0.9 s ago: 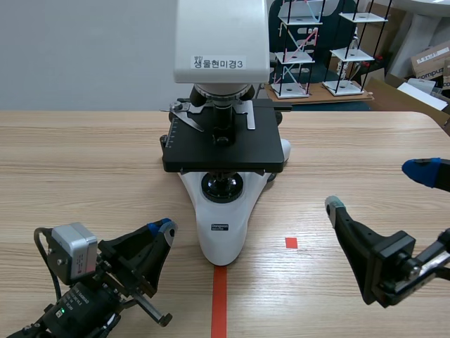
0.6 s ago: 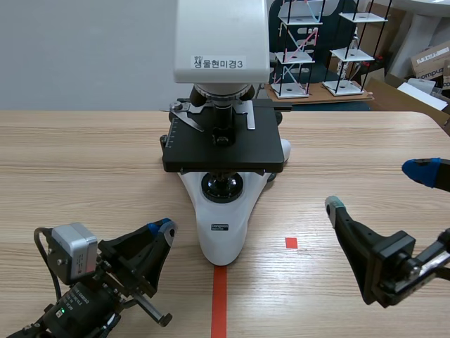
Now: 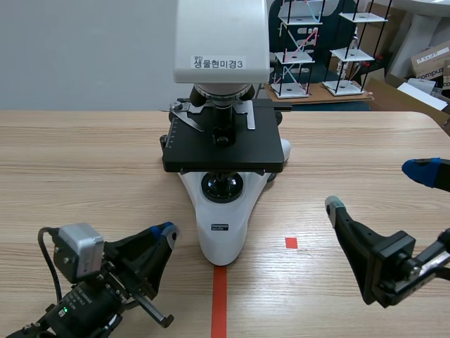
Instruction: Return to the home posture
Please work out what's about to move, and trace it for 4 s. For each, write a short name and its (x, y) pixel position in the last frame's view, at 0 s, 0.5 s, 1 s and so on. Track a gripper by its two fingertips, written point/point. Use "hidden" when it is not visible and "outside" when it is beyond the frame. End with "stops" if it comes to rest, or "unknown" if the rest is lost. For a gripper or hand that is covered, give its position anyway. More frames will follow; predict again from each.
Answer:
robot's left gripper: (174, 231)/(174, 231) (155, 223)/(155, 223) (137, 199)/(137, 199) (74, 167)/(123, 202) stops

